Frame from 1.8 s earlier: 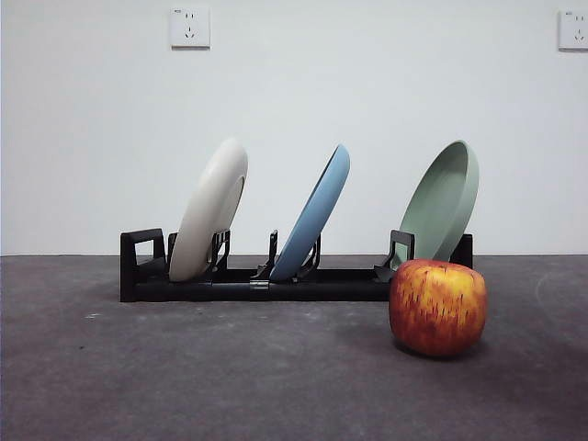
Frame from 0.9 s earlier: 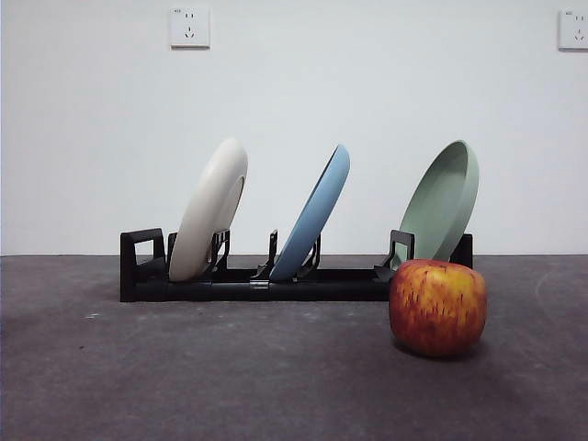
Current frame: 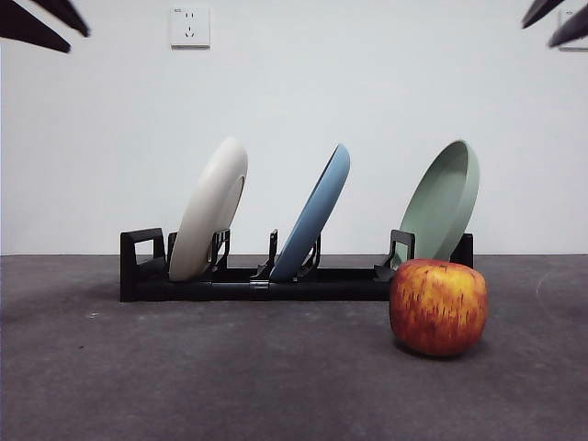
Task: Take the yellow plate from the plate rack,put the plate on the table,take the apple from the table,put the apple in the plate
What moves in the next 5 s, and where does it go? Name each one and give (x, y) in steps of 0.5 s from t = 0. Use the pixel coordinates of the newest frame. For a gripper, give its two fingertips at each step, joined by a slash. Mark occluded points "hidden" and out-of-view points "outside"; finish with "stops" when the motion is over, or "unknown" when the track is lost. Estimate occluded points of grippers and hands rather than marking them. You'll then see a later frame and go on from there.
pale yellow plate: (209, 209) (209, 209) (209, 209) (209, 172) (204, 44) (185, 49) (206, 237) (218, 320) (220, 328) stops
red and yellow apple: (438, 308) (438, 308) (438, 308) (438, 308) (438, 308) (438, 308) (438, 308) (438, 308) (438, 308) (438, 307) (427, 283)
left gripper: (70, 50)/(88, 35) (164, 103)/(192, 79) (210, 143)/(238, 125) (223, 112)/(240, 107) outside outside (281, 266)/(290, 272) (279, 330)/(296, 347) (290, 152)/(336, 153) outside outside
right gripper: (524, 27)/(549, 46) (507, 42)/(542, 68) (501, 48)/(539, 77) (501, 49)/(540, 78) (502, 52)/(540, 81) (502, 54)/(540, 82) (502, 54)/(540, 83) (502, 54)/(540, 83) (449, 63)/(514, 110) (384, 260)/(455, 263) (376, 280)/(458, 271)

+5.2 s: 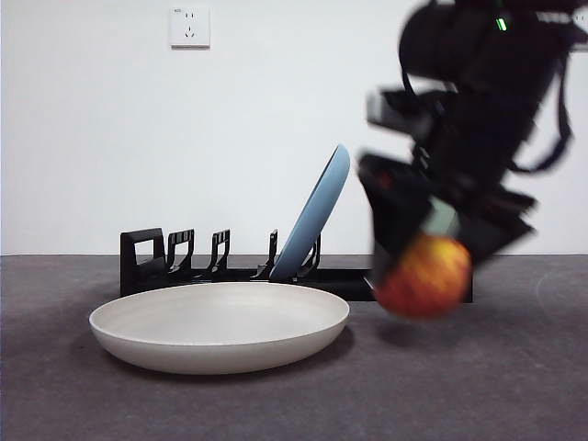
red and yellow apple: (423, 275) (235, 174) (230, 299) stops
left gripper: outside outside outside outside outside outside (161, 12)/(170, 6) outside (6, 142)/(16, 130) (6, 139)/(16, 127) outside
right gripper: (373, 287)/(459, 274) (188, 179)/(273, 185) (184, 314)/(271, 300) (177, 323)/(269, 313) (173, 228)/(262, 238) (282, 106)/(349, 123) (489, 42)/(507, 47) (500, 45)/(506, 48) (491, 135)/(494, 142) (495, 153)/(498, 162) (496, 154)/(499, 163)

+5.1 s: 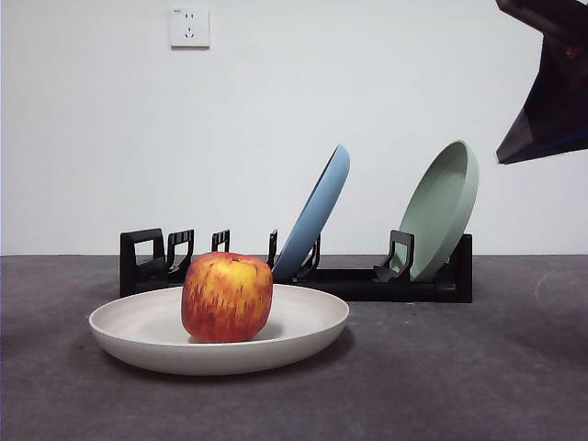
right gripper: (496, 154)/(499, 164) (497, 156)/(500, 166) (498, 157)/(501, 166) (498, 157)/(501, 166) (538, 135)/(541, 143) outside outside outside outside outside outside

